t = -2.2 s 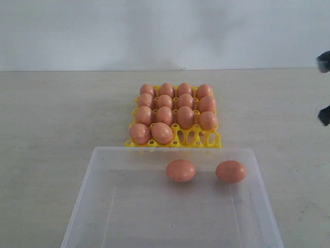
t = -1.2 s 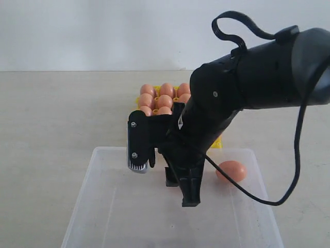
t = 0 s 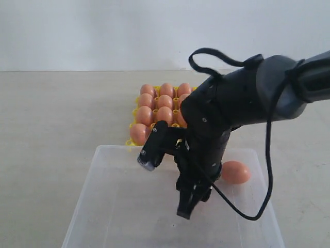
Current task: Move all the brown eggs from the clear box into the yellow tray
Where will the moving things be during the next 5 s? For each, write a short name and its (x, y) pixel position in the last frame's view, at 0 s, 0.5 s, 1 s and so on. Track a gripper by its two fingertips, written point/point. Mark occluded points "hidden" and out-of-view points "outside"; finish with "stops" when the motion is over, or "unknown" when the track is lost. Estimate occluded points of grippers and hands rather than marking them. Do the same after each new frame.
brown egg: hidden (258, 51) (225, 82) (191, 111) (187, 115) (188, 112) (188, 119) (186, 122) (184, 122) (183, 126) (183, 130)
robot's right gripper: (190, 197)/(196, 176) (224, 68)/(247, 67) (191, 87)/(206, 81) (182, 117)/(194, 110) (173, 121)/(184, 114) (179, 122)/(190, 114) (176, 128)/(188, 121) (177, 120)/(189, 114) (174, 127)/(186, 121) (173, 130)/(187, 121) (170, 107)/(186, 98)

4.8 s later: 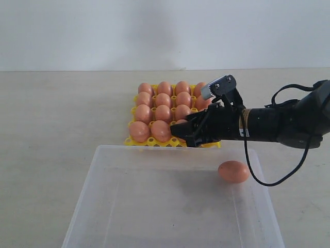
brown egg: (233, 172) (233, 172) (233, 172) (233, 172) (233, 172) hidden hidden (254, 171) (253, 171) (252, 171) hidden
clear plastic box: (174, 200) (174, 200) (174, 200) (174, 200) (175, 200) (178, 199) (186, 198) (193, 196) (193, 196) (196, 196) (196, 196)
robot's right gripper: (172, 129)/(187, 120) (246, 66)/(246, 66) outside (266, 188)/(265, 182) (223, 175)/(229, 149) (224, 193)/(229, 169) (231, 193)/(234, 168) (270, 188)/(262, 159) (260, 188)/(256, 160) (253, 186)/(249, 159) (260, 193)/(256, 166)

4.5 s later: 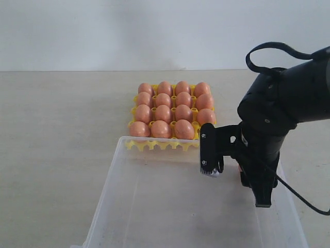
brown egg: (252, 171) hidden hidden hidden hidden hidden hidden hidden (202, 91) (193, 116) (201, 118)
clear plastic box: (196, 196) (196, 196) (196, 196) (195, 196) (189, 197) stops
robot's right gripper: (253, 186)/(249, 159) (260, 193)/(256, 166) (250, 188)/(254, 165) (243, 188)/(253, 169) (184, 146)/(205, 140) (176, 99)/(198, 96) (214, 56)/(238, 48) outside/(280, 3) (178, 103)/(190, 90) (182, 125)/(194, 115) (192, 124)/(205, 115)

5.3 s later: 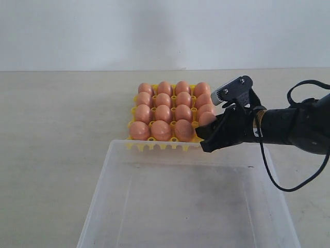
brown egg: (208, 123) (206, 124) (205, 132) stops
robot's right gripper: (198, 131)/(211, 122) (196, 133)/(209, 123) (194, 134)/(211, 120) (213, 109)/(232, 99) (266, 110)/(267, 110) outside outside (250, 154)/(250, 154) (288, 149)/(288, 149) outside outside

